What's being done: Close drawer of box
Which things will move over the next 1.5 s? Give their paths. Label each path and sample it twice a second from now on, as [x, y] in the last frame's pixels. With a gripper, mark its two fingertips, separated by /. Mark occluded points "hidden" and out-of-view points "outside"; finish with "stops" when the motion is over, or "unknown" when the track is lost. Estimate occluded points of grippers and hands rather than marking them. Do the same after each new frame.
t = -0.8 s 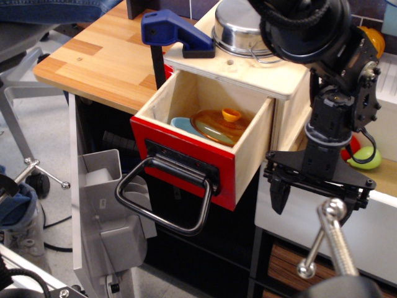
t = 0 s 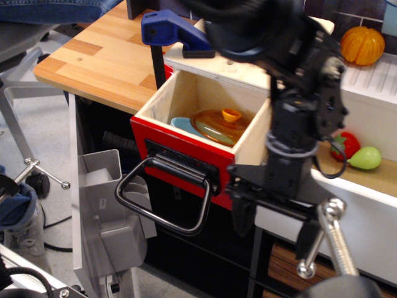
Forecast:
wooden drawer with red front: [200, 143] [200, 143] [200, 143] [208, 130]
blue pot with orange lid: [217, 129] [217, 129] [217, 129] [225, 118]
black robot gripper: [242, 236]/[302, 259] [184, 241]/[241, 271] [159, 191]/[209, 216] [160, 151]/[206, 171]

